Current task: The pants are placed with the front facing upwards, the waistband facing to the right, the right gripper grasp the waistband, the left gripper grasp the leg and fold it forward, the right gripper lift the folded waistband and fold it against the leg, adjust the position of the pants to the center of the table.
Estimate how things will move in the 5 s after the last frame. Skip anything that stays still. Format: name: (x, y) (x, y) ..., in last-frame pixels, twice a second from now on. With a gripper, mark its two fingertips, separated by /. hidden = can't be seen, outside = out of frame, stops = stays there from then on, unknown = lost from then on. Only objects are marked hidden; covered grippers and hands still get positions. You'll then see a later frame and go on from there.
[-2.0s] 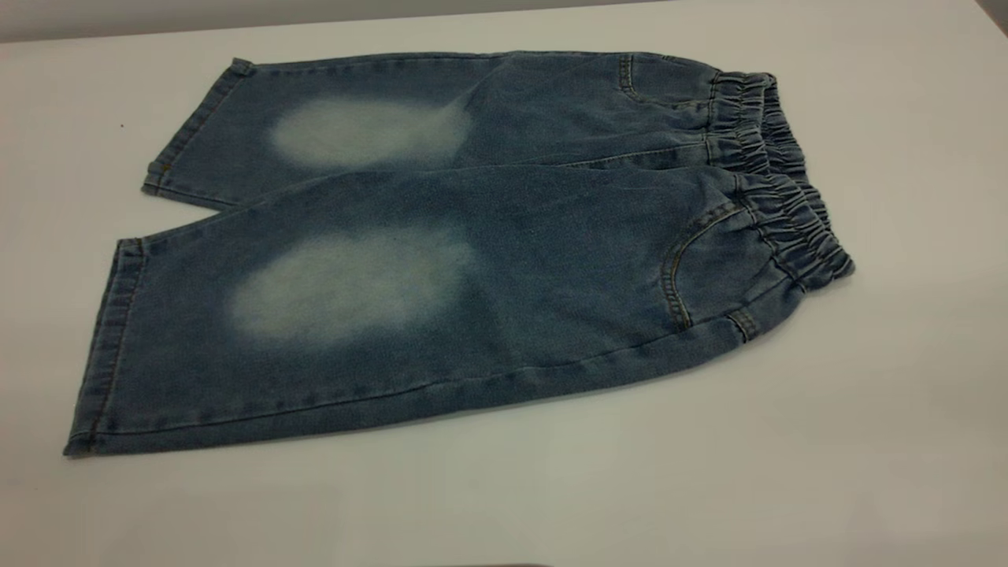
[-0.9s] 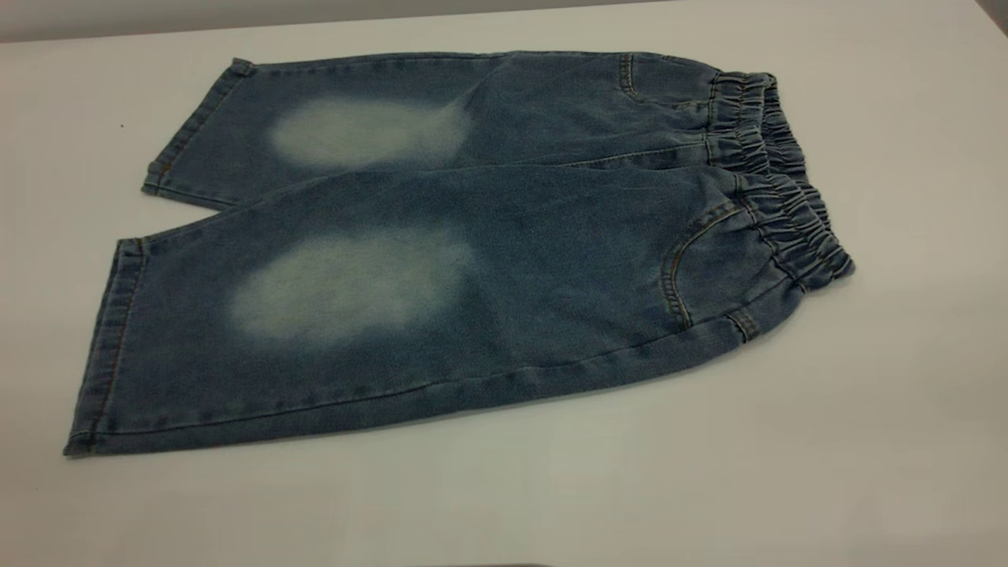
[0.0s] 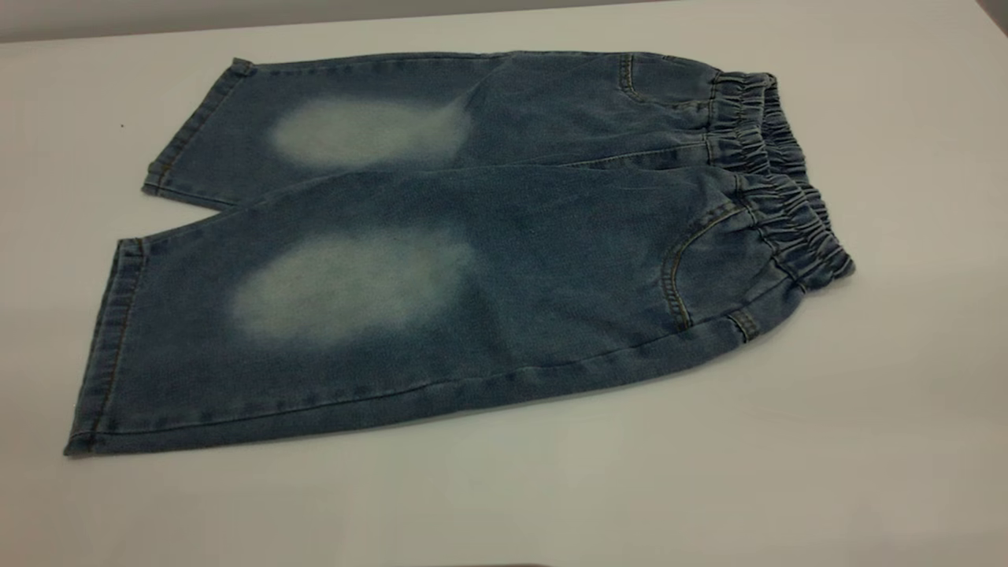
robot's left gripper: outside outside outside outside outside outside outside outside outside outside outside/(45, 277)
robot's right gripper: outside outside outside (836, 138)/(898, 179) (796, 205)/(852, 243) (805, 221)/(853, 264) (757, 208)/(789, 256) (737, 121)/(755, 167) (751, 162)/(771, 194) (765, 174)/(767, 177) (769, 161)/(771, 164)

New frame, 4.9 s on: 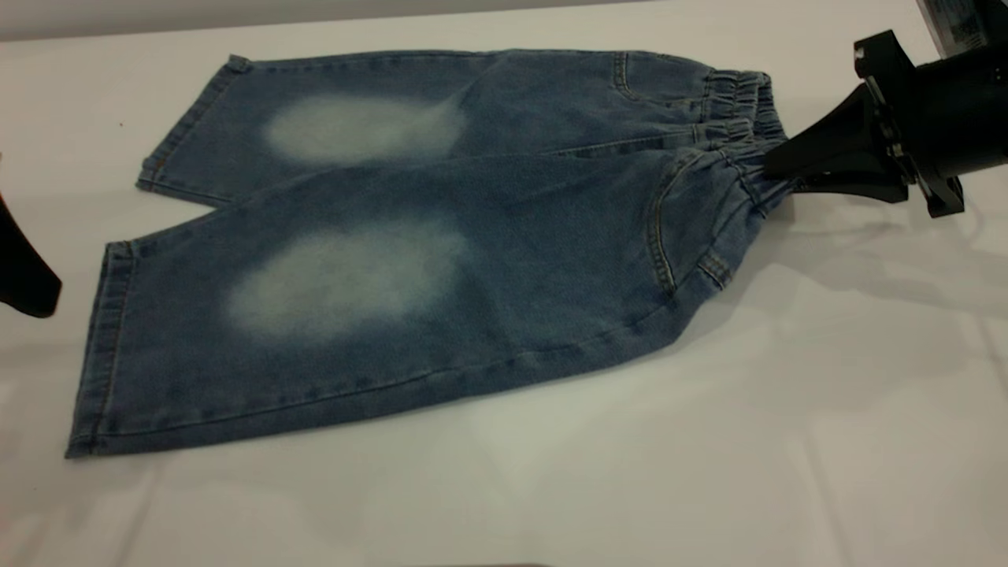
blue denim pants: (432, 224) (432, 224) (432, 224) (432, 224) (432, 223) (437, 217) (452, 208) (461, 184) (476, 157) (511, 129) (540, 114)
robot's left gripper: outside/(35, 271) (6, 400)/(84, 374) (24, 438)/(100, 412) (29, 439)/(103, 414) (67, 404)/(92, 398) (92, 340)/(98, 339) outside outside outside outside outside
robot's right gripper: (769, 160)/(771, 163) (774, 172)/(776, 175) (775, 175)/(777, 177) (775, 175)/(778, 178) (776, 176)/(778, 178) (774, 172)/(776, 175) (818, 127)/(821, 130) (841, 118)/(844, 121) (820, 89)/(823, 92) (821, 49)/(824, 51) (845, 14)/(850, 18)

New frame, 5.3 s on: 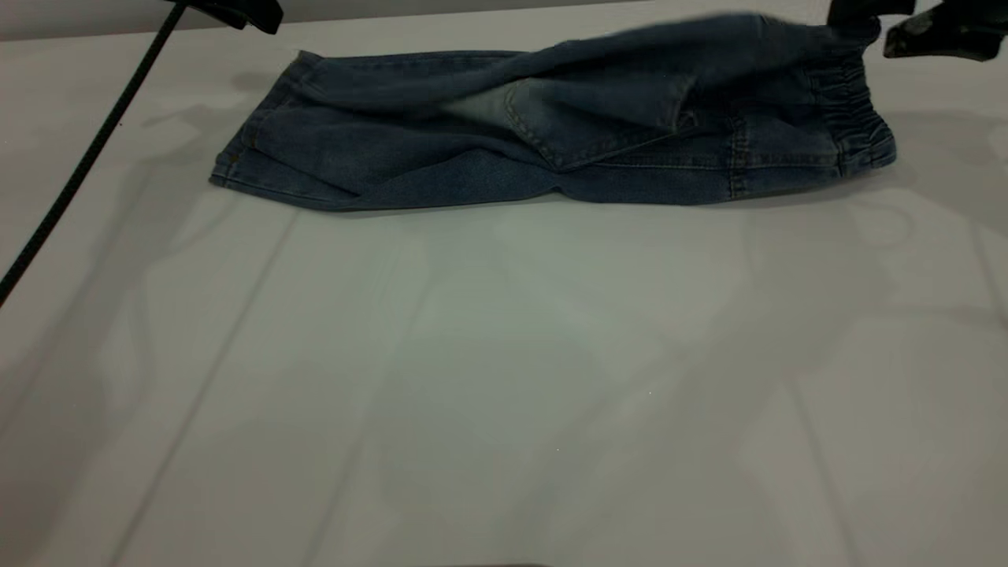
blue denim pants: (548, 121) (553, 113) (554, 112) (552, 112) (544, 111) (542, 106) (543, 102) (540, 98) (523, 100) (506, 101) (488, 107)
robot's left gripper: outside outside outside outside outside outside (520, 76)/(567, 88) (553, 78)/(599, 93) (338, 16)/(386, 25) (325, 92)/(369, 106) (347, 99)/(391, 114)
robot's right gripper: (835, 9)/(874, 30) outside (819, 52)/(865, 100) (820, 76)/(854, 132) (805, 93)/(824, 137) (815, 88)/(817, 93) outside outside outside outside outside

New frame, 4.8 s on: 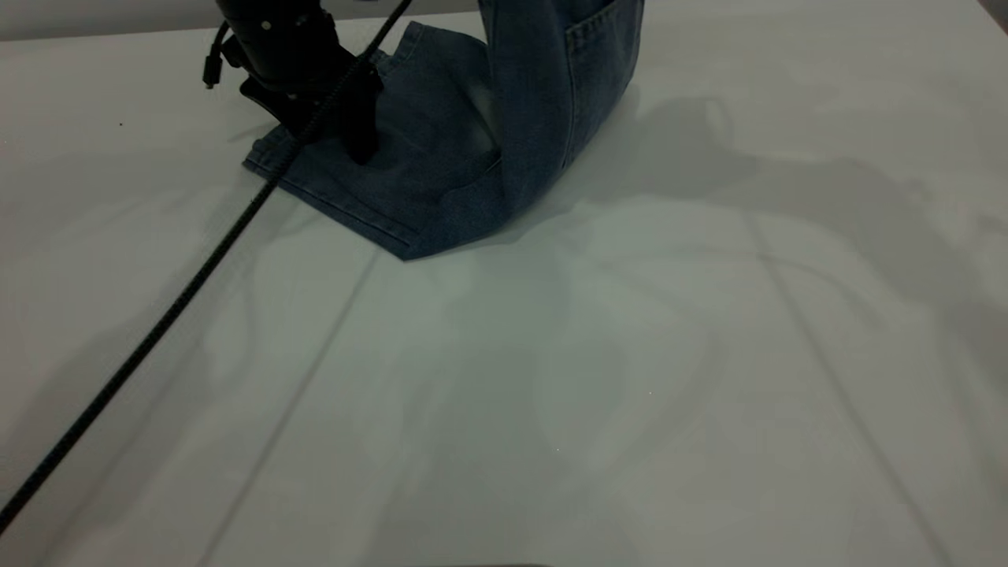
blue denim pants: (496, 102) (476, 113) (461, 121) (452, 126) (439, 123) (438, 123) (438, 134) (450, 139) (472, 140) (488, 135) (480, 136)
robot's left gripper: (334, 100)/(378, 114) (291, 3)/(339, 20) outside outside outside outside (439, 96)/(451, 133) (448, 119)/(482, 141) (503, 113)/(552, 112) outside/(556, 4) (479, 26)/(518, 50)
robot's right gripper: outside outside (397, 25)/(403, 27) outside/(362, 35) outside outside/(676, 5) outside/(683, 20) outside/(684, 18) outside/(683, 12) stops

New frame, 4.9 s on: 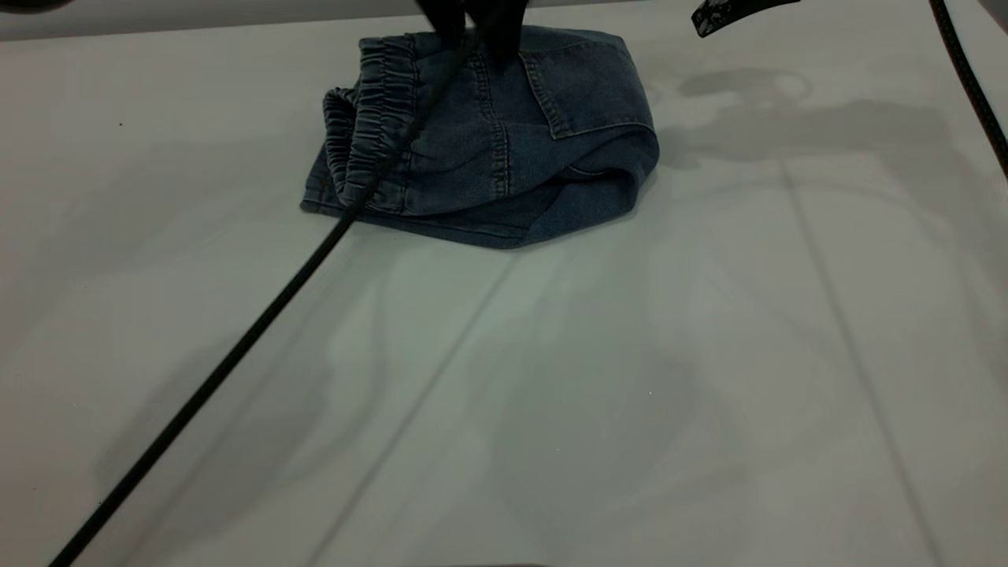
blue denim pants: (488, 134) (452, 141) (457, 142) (475, 136) (488, 131) stops
robot's left gripper: outside/(528, 13) (420, 49)/(445, 84) (426, 103)/(459, 130) (459, 100)/(504, 116) outside outside outside outside outside outside outside
robot's right gripper: outside/(684, 11) outside/(683, 9) outside/(683, 9) outside/(682, 7) outside outside outside outside outside outside outside

